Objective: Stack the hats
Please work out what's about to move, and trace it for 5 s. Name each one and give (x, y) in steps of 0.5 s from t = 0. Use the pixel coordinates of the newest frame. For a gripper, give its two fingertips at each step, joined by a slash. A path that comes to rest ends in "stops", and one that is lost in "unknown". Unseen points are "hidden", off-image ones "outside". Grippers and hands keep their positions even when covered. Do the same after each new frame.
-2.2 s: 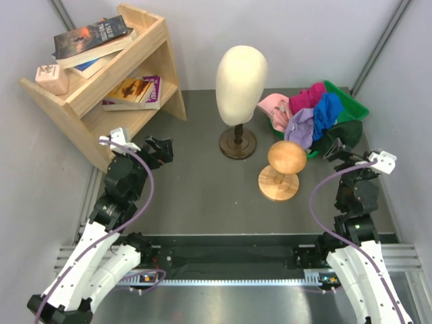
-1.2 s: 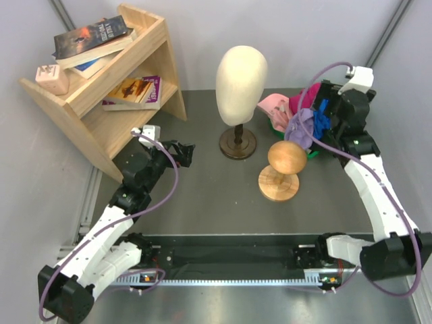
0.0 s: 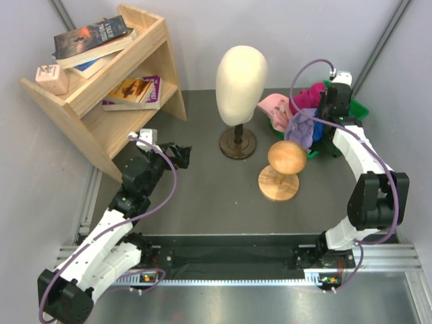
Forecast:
blue cap: (326, 117) (327, 117) (334, 113) (340, 105) (337, 99) (319, 105) (321, 116) (312, 137) (289, 156) (285, 167) (282, 177)
robot's left gripper: (169, 144)/(190, 146) (169, 144)/(190, 146) (168, 144)/(190, 145) (168, 145)/(190, 146) (168, 145)/(190, 146) (173, 147)/(194, 149) (176, 148)/(197, 151) (177, 148)/(197, 151) (181, 149)/(200, 153) stops
robot's right gripper: (326, 108)/(326, 108) (345, 96)/(345, 96) (359, 85)/(360, 85) (371, 72)/(372, 72) (373, 57)/(374, 57) (340, 68)/(340, 68) (357, 79)/(357, 79) (316, 105)/(316, 105) (292, 124)/(292, 124) (279, 126)/(280, 126) (279, 135)/(288, 134)

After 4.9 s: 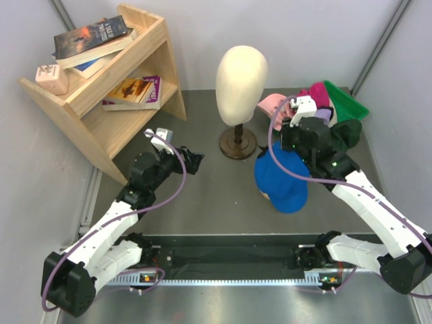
dark green cap: (336, 138) (336, 138) (336, 138) (337, 138) (345, 134) (367, 121) (316, 108) (277, 123) (271, 124) (278, 120) (294, 129)
robot's left gripper: (184, 150)/(203, 154) (184, 150)/(203, 155) (181, 149)/(200, 153) (181, 151)/(201, 154) (181, 152)/(201, 155) (179, 152)/(200, 154) (191, 152)/(209, 155) (228, 143)/(239, 149) (244, 134)/(251, 138) (259, 128)/(259, 128) (278, 139)/(278, 139)
robot's right gripper: (280, 132)/(285, 131) (279, 134)/(296, 132) (328, 120)/(347, 125) (327, 131)/(342, 137) (335, 133)/(335, 133) (364, 115)/(364, 115) (320, 103)/(321, 103) (283, 119)/(283, 119) (281, 126)/(281, 126) (290, 134)/(290, 134) (311, 142)/(312, 142)

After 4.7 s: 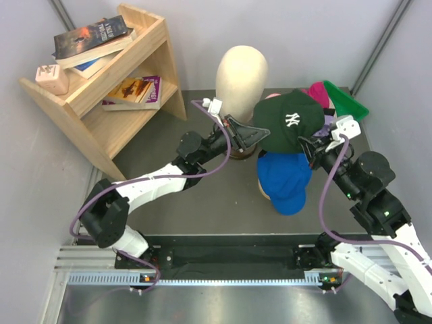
dark green cap: (288, 122) (299, 136) (302, 152) (291, 164) (284, 162) (279, 162) (277, 162) stops
robot's left gripper: (269, 130)/(269, 130) (285, 144)/(285, 144) (285, 161)/(285, 161) (272, 165)/(272, 165) (263, 166)/(263, 166) (254, 168)/(254, 168) (252, 169)/(252, 169) (249, 170)/(249, 170) (241, 176)/(247, 173) (219, 169)/(235, 167) (178, 155)/(198, 151)
robot's right gripper: (301, 136)/(301, 135) (317, 146)/(317, 145) (305, 145)/(336, 137) (308, 142)/(340, 135) (308, 142)/(340, 135) (305, 140)/(337, 134) (303, 139)/(334, 133) (297, 138)/(327, 133) (298, 137)/(328, 133) (297, 127)/(325, 127) (305, 111)/(328, 116)

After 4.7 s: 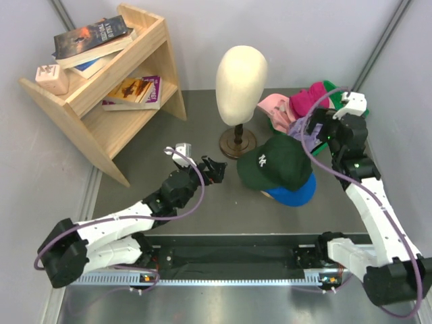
magenta cap: (309, 99) (310, 99) (311, 100) (311, 100) (312, 81) (298, 91) (260, 138) (263, 141) (268, 142) stops
robot's left gripper: (206, 163)/(225, 162) (172, 154)/(193, 149) (171, 153)/(191, 148) (167, 152)/(187, 147) (165, 151)/(185, 145) (169, 152)/(189, 148) (182, 160)/(196, 157) (222, 175)/(232, 174) (243, 171)/(249, 166) (248, 175)/(253, 168) (248, 170)/(255, 163)
robot's right gripper: (308, 119)/(335, 123) (301, 100)/(324, 104) (288, 97)/(310, 96) (302, 97)/(302, 97) (326, 65)/(326, 65) (298, 84)/(298, 84) (263, 129)/(263, 129) (272, 133)/(272, 133) (274, 135)/(274, 135) stops

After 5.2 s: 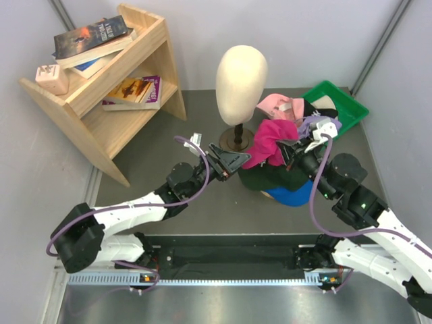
magenta cap: (272, 142) (271, 143) (270, 143) (278, 141) (298, 137) (305, 140) (299, 150) (298, 149) (289, 147) (278, 148) (272, 150)
robot's left gripper: (244, 163)/(250, 156) (243, 157)/(247, 153) (246, 150)/(246, 150) (253, 146)/(253, 146) (278, 147)/(278, 147) (283, 151)/(283, 151) (274, 159)/(274, 159) (274, 156)/(274, 156) (262, 160)/(262, 160) (246, 160)/(246, 160) (243, 162)/(243, 162)
robot's right gripper: (277, 140)/(278, 140) (276, 145)/(276, 145) (277, 151)/(277, 151) (294, 148)/(294, 148) (327, 146)/(327, 146) (333, 145)/(350, 148) (326, 142)/(359, 148) (327, 143)/(360, 149) (329, 143)/(362, 149) (329, 143)/(362, 149) (319, 144)/(349, 149)

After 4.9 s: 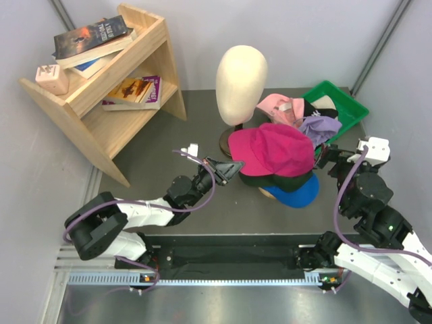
magenta cap: (273, 150) (271, 152) (270, 155) (270, 159) stops
robot's left gripper: (243, 162)/(243, 162) (242, 165)/(242, 165) (242, 167)/(242, 167) (245, 170)/(245, 170) (245, 171)/(245, 171) (245, 170)/(245, 170) (244, 170)/(244, 170) (244, 170)/(244, 170) (245, 169)/(245, 169) (241, 174)/(241, 174) (239, 178)/(241, 176)
robot's right gripper: (325, 143)/(357, 149) (295, 152)/(318, 151) (285, 161)/(307, 158) (293, 159)/(316, 157) (309, 150)/(326, 152) (305, 159)/(317, 160) (309, 160)/(320, 162) (312, 163)/(316, 163) (311, 167)/(311, 167) (314, 171)/(314, 171) (316, 171)/(318, 171)

